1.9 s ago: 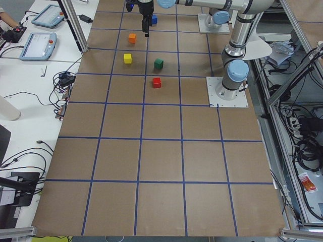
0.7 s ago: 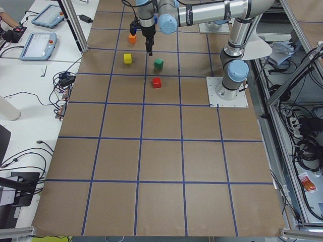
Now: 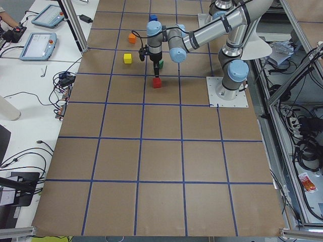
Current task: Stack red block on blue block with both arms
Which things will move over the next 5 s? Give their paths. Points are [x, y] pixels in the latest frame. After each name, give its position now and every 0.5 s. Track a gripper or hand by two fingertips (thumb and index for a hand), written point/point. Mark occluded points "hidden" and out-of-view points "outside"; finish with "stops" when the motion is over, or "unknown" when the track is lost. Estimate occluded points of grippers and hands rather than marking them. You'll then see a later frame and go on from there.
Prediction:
red block: [156, 83] [156, 83] [154, 76] [151, 68] [148, 60] [147, 55] [146, 51] stops
person's hand: [21, 26]/[19, 29] [21, 26]/[19, 29] [19, 27]/[17, 29] [16, 27]/[14, 29] [14, 27]/[12, 30] [13, 27]/[11, 30] [12, 27]/[10, 29] [14, 27]/[11, 29] [20, 26]/[18, 29] stops
robot's left gripper: [157, 78]/[157, 69] [160, 85]/[159, 76] [156, 87]/[155, 79] [152, 82]/[152, 76] [147, 64]/[148, 58] [146, 48]/[148, 42] [146, 50]/[147, 45] [144, 49]/[145, 42] [139, 48]/[140, 39] [143, 47]/[146, 38] [150, 39]/[152, 29]
robot's right gripper: outside outside outside outside outside outside outside outside outside [148, 5]/outside [142, 23]/[144, 17]

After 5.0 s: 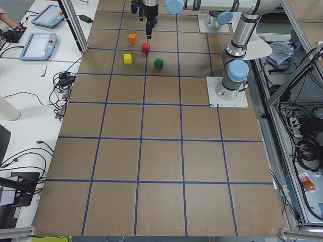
red block: [146, 48] [146, 48] [146, 48] [146, 48] [145, 47] hidden hidden hidden [153, 8] [153, 10] [153, 12]
robot's left gripper: [150, 39]/[152, 29] [149, 36]/[151, 26] [152, 33]/[154, 23] [154, 31]/[156, 21] [148, 32]/[150, 22] stops
robot's right gripper: [143, 22]/[144, 16] [143, 38]/[144, 32] [145, 45]/[146, 39] [145, 50]/[146, 43] [145, 50]/[145, 46] [143, 42]/[143, 39] [145, 22]/[146, 18] [152, 10]/[152, 6] [153, 9]/[152, 6] [153, 13]/[152, 10] [153, 14]/[151, 11]

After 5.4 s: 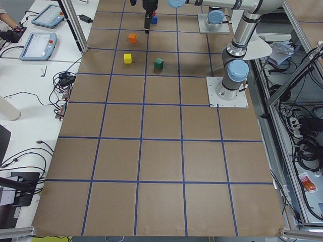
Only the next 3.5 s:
robot's right gripper: [152, 14]/[151, 11] [152, 14]/[151, 11] [152, 14]/[151, 11] [153, 15]/[151, 11] [153, 14]/[150, 8] [154, 4]/outside outside outside

